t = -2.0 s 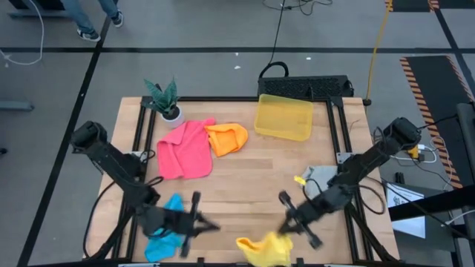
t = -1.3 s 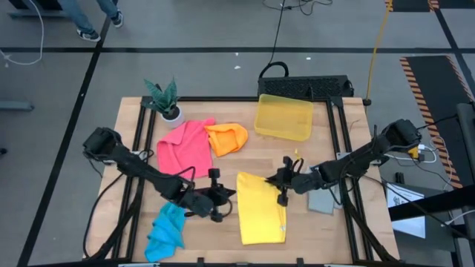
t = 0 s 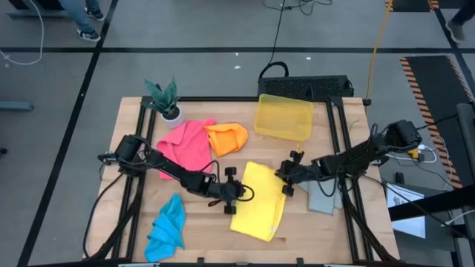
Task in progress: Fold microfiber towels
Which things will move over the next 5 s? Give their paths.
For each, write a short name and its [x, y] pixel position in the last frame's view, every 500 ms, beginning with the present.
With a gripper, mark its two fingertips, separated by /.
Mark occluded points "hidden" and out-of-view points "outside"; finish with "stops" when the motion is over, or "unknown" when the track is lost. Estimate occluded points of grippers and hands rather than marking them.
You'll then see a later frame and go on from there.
yellow microfiber towel: [259, 201] [259, 201] [258, 196] [258, 196] [257, 196] [257, 200] [253, 204] [250, 210] [248, 212] stops
robot's left gripper: [245, 190]/[245, 190] [246, 190]/[246, 190] [245, 198]/[245, 198] [244, 199]/[244, 200] [245, 196]/[245, 197] [236, 208]/[236, 208] [240, 209]/[240, 209] [233, 211]/[233, 212] [229, 213]/[229, 214] [224, 214]/[224, 215] [231, 212]/[231, 213]
robot's right gripper: [275, 174]/[275, 171] [268, 173]/[270, 166] [268, 166]/[268, 166] [265, 171]/[265, 171] [258, 190]/[258, 190] [259, 193]/[259, 193] [255, 203]/[255, 203] [256, 211]/[256, 211] [252, 215]/[252, 215] [249, 218]/[249, 218] [248, 223]/[248, 223]

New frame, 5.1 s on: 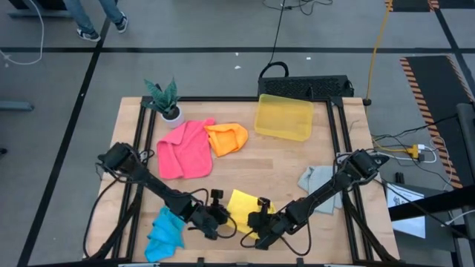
robot's left gripper: [230, 213]/[230, 214] [230, 215]/[230, 216] [231, 215]/[231, 216] [229, 210]/[229, 211] [237, 209]/[237, 210] [235, 199]/[235, 201] [234, 194]/[234, 195] [232, 191]/[232, 192] [246, 189]/[245, 192] [242, 180]/[240, 189] [238, 186]/[238, 189]
robot's right gripper: [248, 225]/[248, 224] [258, 247]/[255, 239] [259, 225]/[259, 220] [270, 246]/[270, 246] [263, 209]/[263, 209] [271, 214]/[271, 214] [269, 217]/[269, 217] [269, 219]/[269, 219] [273, 213]/[272, 210] [274, 209]/[275, 203] [268, 208]/[268, 204]

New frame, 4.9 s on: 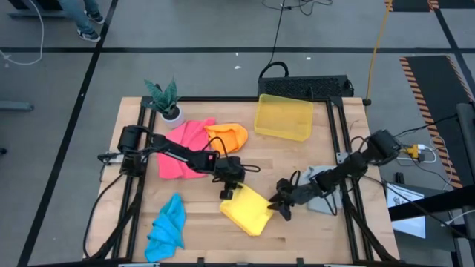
yellow microfiber towel: [247, 209] [246, 209] [247, 207] [249, 206] [249, 204] [248, 204] [248, 200] [254, 211] [253, 202] [253, 197] [254, 194]
robot's left gripper: [239, 185]/[238, 189] [235, 186]/[235, 187] [237, 192]/[237, 192] [240, 192]/[240, 193] [241, 192]/[241, 192] [241, 192]/[241, 193] [239, 190]/[237, 198] [239, 195]/[238, 206] [243, 193]/[245, 205] [238, 174]/[243, 183] [243, 177]/[246, 187]
robot's right gripper: [268, 208]/[269, 203] [267, 207]/[267, 207] [268, 202]/[268, 202] [278, 196]/[279, 193] [266, 197]/[265, 188] [249, 199]/[247, 191] [248, 191]/[248, 190] [253, 199]/[253, 198] [254, 189]/[254, 189] stops

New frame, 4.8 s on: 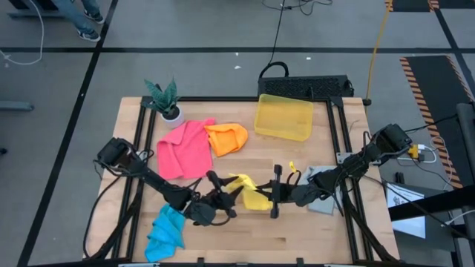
yellow microfiber towel: [252, 194] [255, 196] [256, 200] [257, 204] [258, 205] [258, 204] [255, 203] [254, 202] [254, 203] [253, 205] [252, 207]
robot's left gripper: [239, 177]/[244, 186] [242, 175]/[246, 185] [243, 189]/[243, 200] [243, 190]/[242, 201] [245, 196]/[243, 207] [240, 198]/[240, 202] [237, 202]/[237, 203] [239, 201]/[238, 203] [239, 200]/[239, 201] stops
robot's right gripper: [253, 188]/[253, 188] [254, 195]/[254, 194] [255, 198]/[255, 198] [255, 198]/[255, 198] [257, 203]/[257, 203] [258, 203]/[258, 202] [260, 200]/[260, 199] [265, 199]/[265, 192] [256, 208]/[254, 198] [257, 213]/[255, 203] [250, 217]/[249, 204]

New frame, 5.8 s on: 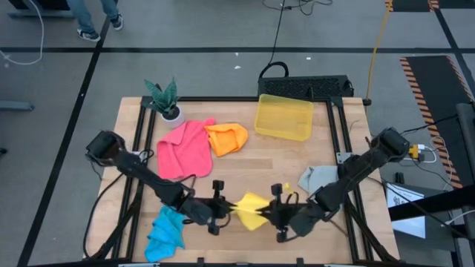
yellow microfiber towel: [251, 211] [246, 213] [245, 209] [249, 196] [257, 218] [253, 171] [259, 186] [262, 189] stops
robot's left gripper: [237, 207]/[237, 209] [231, 220]/[230, 222] [237, 182]/[238, 184] [233, 206]/[232, 207] [235, 208]/[234, 210] [230, 175]/[231, 177] [226, 193]/[226, 194] [232, 198]/[232, 199] [238, 185]/[238, 187] [232, 186]/[233, 187] [234, 189]/[234, 191]
robot's right gripper: [257, 214]/[257, 213] [257, 223]/[257, 223] [257, 182]/[257, 182] [263, 211]/[263, 211] [261, 204]/[261, 204] [260, 163]/[260, 163] [267, 200]/[267, 200] [276, 214]/[273, 208] [260, 216]/[259, 207] [251, 206]/[251, 199] [252, 207]/[252, 206]

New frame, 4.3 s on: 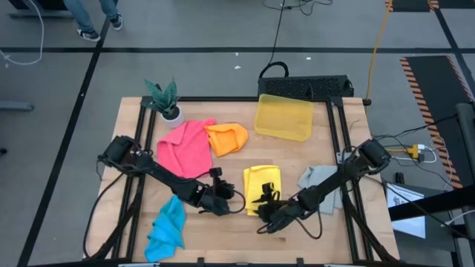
yellow microfiber towel: [262, 190] [262, 190] [262, 190] [262, 190] [262, 191] [258, 200] stops
robot's left gripper: [234, 185]/[234, 186] [232, 187]/[233, 188] [235, 192]/[236, 193] [235, 191]/[236, 193] [235, 191]/[236, 193] [238, 197]/[238, 199] [238, 204]/[238, 206] [241, 190]/[241, 191] [236, 188]/[236, 189] [241, 184]/[242, 186] [249, 187]/[249, 192]
robot's right gripper: [253, 210]/[252, 202] [252, 205]/[252, 203] [250, 212]/[250, 210] [250, 209]/[250, 203] [251, 211]/[251, 210] [256, 213]/[256, 213] [261, 219]/[261, 219] [262, 225]/[262, 225] [255, 224]/[255, 221] [255, 222]/[254, 215] [260, 219]/[259, 214]

